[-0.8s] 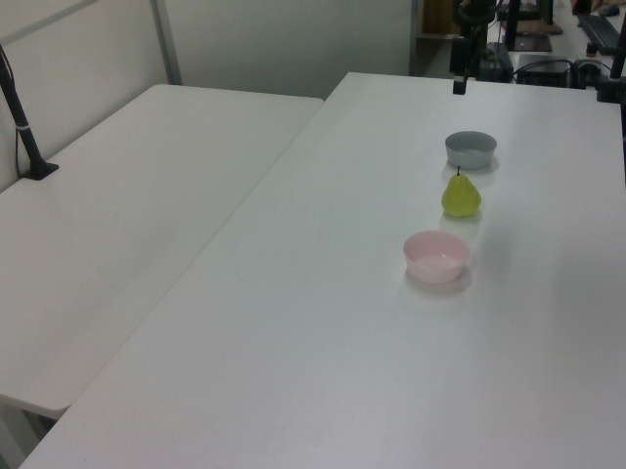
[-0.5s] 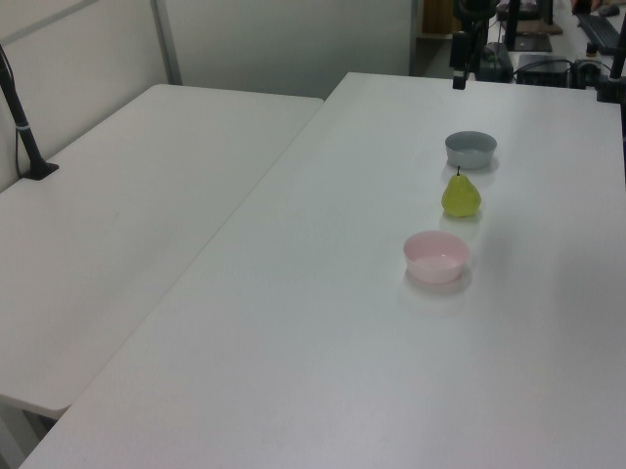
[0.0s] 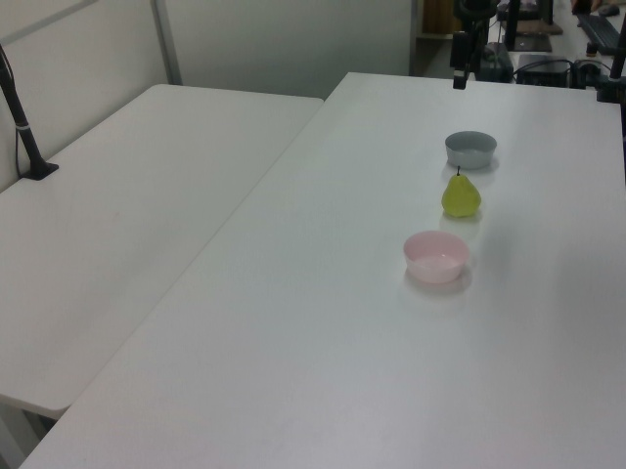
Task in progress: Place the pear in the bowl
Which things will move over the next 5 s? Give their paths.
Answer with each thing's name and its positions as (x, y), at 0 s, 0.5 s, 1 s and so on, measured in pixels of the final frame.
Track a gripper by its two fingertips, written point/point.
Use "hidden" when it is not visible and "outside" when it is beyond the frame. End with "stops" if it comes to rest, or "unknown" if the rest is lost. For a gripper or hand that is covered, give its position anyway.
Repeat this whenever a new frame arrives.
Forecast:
green pear: (461, 196) (461, 196) (461, 196) (460, 196) (461, 196) (462, 173) (470, 90) (452, 126) (441, 171) (431, 214) (432, 242)
gripper: (473, 74)/(460, 89) (474, 113)/(466, 131) (467, 155)/(464, 178) (464, 184)/(464, 208) (464, 191)/(466, 212) (465, 171)/(467, 188) (474, 87)/(476, 104) (455, 124)/(458, 143) (446, 155)/(450, 175) (433, 216)/(439, 238) (434, 237)/(440, 260)

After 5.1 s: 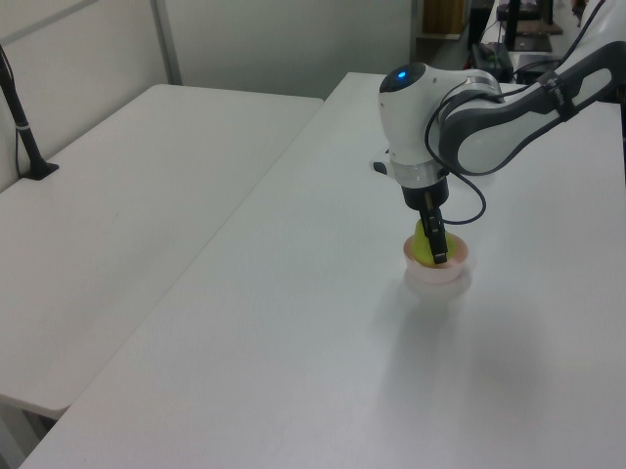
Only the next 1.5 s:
gripper: (435, 238)/(441, 261) (433, 229)/(441, 260) (434, 188)/(437, 217) (466, 104)/(466, 127)

